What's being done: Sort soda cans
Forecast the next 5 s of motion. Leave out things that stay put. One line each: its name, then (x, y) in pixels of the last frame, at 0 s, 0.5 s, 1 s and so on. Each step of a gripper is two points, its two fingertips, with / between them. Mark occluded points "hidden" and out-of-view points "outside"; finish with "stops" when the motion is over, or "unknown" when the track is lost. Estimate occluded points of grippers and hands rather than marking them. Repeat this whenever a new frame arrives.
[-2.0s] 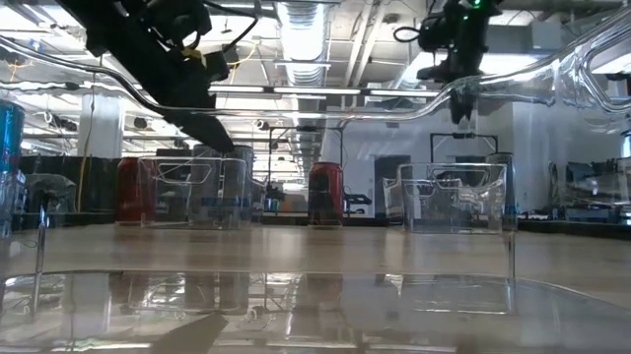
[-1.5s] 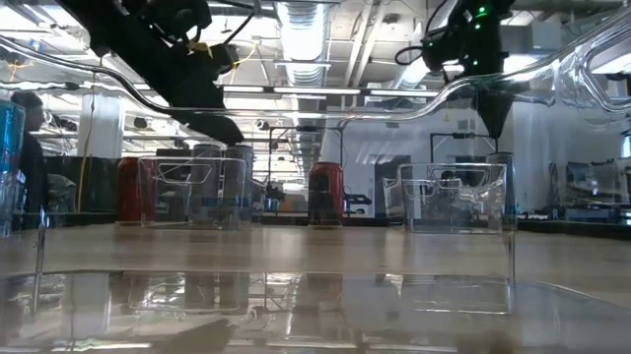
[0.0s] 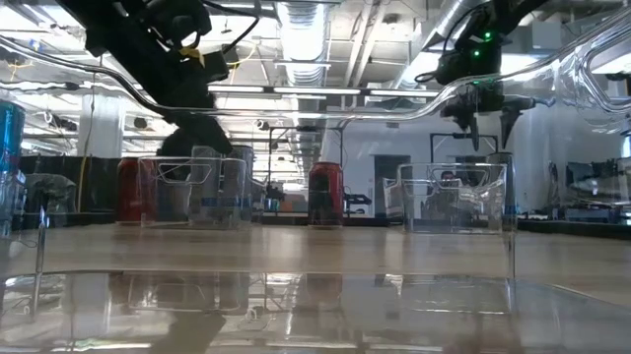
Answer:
robot's left gripper: (225, 150)/(228, 149) (225, 150)/(228, 149) (225, 150)/(227, 150) (239, 136)/(243, 135) (238, 137)/(241, 136) (237, 138)/(240, 138) (236, 139)/(239, 139) (238, 137)/(241, 137) (235, 140)/(237, 140) (234, 141)/(236, 141) (224, 151)/(224, 152)
robot's right gripper: (472, 152)/(502, 150) (467, 152)/(498, 151) (469, 150)/(500, 150) (463, 143)/(472, 143) (485, 166)/(486, 166) (491, 165)/(491, 165) (483, 163)/(484, 163) (471, 143)/(474, 142) (465, 136)/(473, 135) (442, 121)/(447, 120) (450, 100)/(455, 99)

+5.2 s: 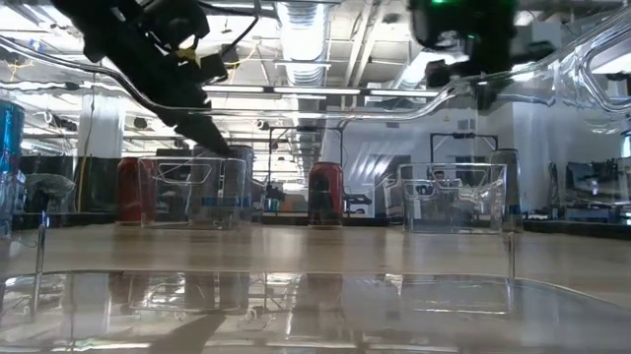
slim silver can with blue band: (506, 191) (506, 191) (506, 191) (506, 191) (506, 191) (506, 191) (506, 191) (501, 181) (480, 131) (419, 98) (342, 89)
clear plastic bin: (449, 198) (449, 198) (449, 198) (449, 198) (449, 198) (449, 198) (449, 198) (446, 198) (433, 198) (422, 198) (422, 198)
robot's left gripper: (228, 151)/(229, 152) (233, 146)/(238, 147) (235, 142)/(241, 145) (242, 135)/(248, 137) (248, 128)/(254, 129) (246, 131)/(252, 132) (246, 131)/(252, 132) (245, 130)/(252, 131) (246, 120)/(253, 116) (269, 79)/(271, 62) (287, 73)/(281, 51)
robot's right gripper: (480, 111)/(486, 110) (519, 134)/(526, 133) (528, 126)/(530, 126) (540, 113)/(542, 113) (501, 138)/(530, 138) (484, 159)/(527, 157) (482, 166)/(523, 163) (483, 164)/(507, 162) (464, 100)/(485, 103) (400, 49)/(415, 61) (345, 55)/(358, 71)

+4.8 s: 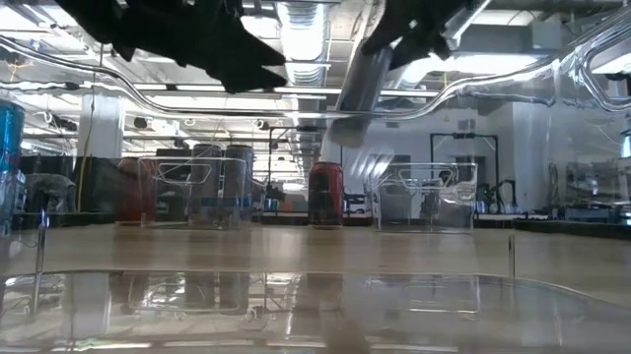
slim silver can with blue band: (362, 92) (312, 85) (307, 83) (305, 79) (261, 72) (227, 96) (213, 133) (199, 170) (196, 177) (189, 183) (186, 183)
robot's left gripper: (284, 80)/(282, 59) (302, 74)/(299, 49) (317, 73)/(316, 49) (316, 67)/(315, 51) (268, 58)/(274, 46) (208, 93)/(220, 86) (191, 131)/(206, 126) (199, 149)/(214, 145) (198, 159)/(214, 158) (200, 159)/(218, 157) (199, 151)/(217, 152)
robot's right gripper: (362, 54)/(375, 68) (320, 35)/(331, 53) (315, 32)/(326, 50) (316, 29)/(330, 52) (362, 5)/(378, 29) (374, 53)/(393, 68) stops

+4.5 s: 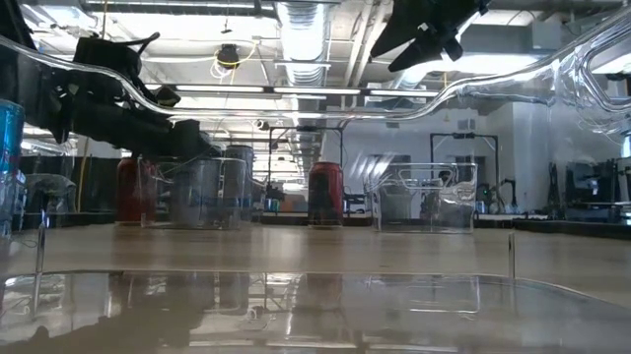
robot's left gripper: (200, 159)/(218, 157) (199, 151)/(217, 152) (187, 146)/(205, 149) (189, 140)/(204, 142) (189, 132)/(206, 135) (192, 145)/(209, 149) (196, 149)/(213, 154) (193, 149)/(214, 157) (189, 115)/(210, 121) (189, 87)/(202, 78) (180, 32)/outside
robot's right gripper: (371, 54)/(389, 68) (371, 53)/(389, 68) (371, 59)/(389, 73) (370, 61)/(388, 75) (369, 60)/(388, 74) (370, 62)/(388, 75) (371, 65)/(390, 77) (373, 69)/(392, 82) (381, 88)/(400, 98) (377, 83)/(396, 93) (373, 71)/(390, 77)

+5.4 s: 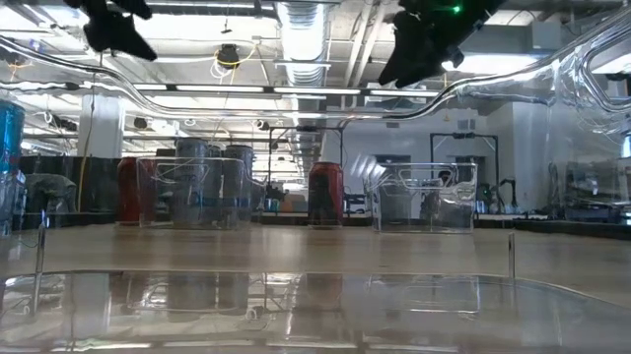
robot's left gripper: (154, 56)/(149, 17) (1, 50)/outside outside outside outside outside outside outside outside (71, 5)/outside (177, 52)/(188, 38)
robot's right gripper: (379, 83)/(396, 86) (376, 79)/(395, 86) (376, 76)/(395, 86) (368, 63)/(389, 77) (368, 61)/(388, 75) (368, 61)/(389, 75) (368, 61)/(389, 75) (369, 62)/(389, 76) (378, 75)/(398, 86) stops

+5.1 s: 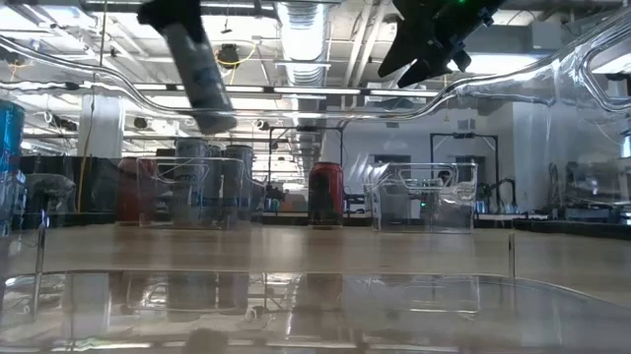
slim silver can with blue band: (199, 78) (221, 142) (235, 166) (234, 168) (233, 171) (231, 177) (229, 183) stops
robot's left gripper: (190, 59)/(201, 46) (216, 118)/(223, 116) (231, 137)/(237, 137) (228, 144)/(233, 145) (229, 144)/(233, 144) (228, 144)/(233, 144) (229, 143)/(235, 144) (221, 139)/(226, 146) (223, 137)/(229, 144) (228, 108)/(235, 112) (201, 75)/(212, 70)
robot's right gripper: (378, 74)/(398, 85) (378, 76)/(398, 86) (379, 79)/(399, 88) (379, 79)/(399, 88) (379, 79)/(399, 88) (379, 79)/(399, 88) (379, 78)/(399, 88) (378, 77)/(399, 87) (378, 77)/(399, 87) (351, 68)/(371, 81) (296, 92)/(305, 98)

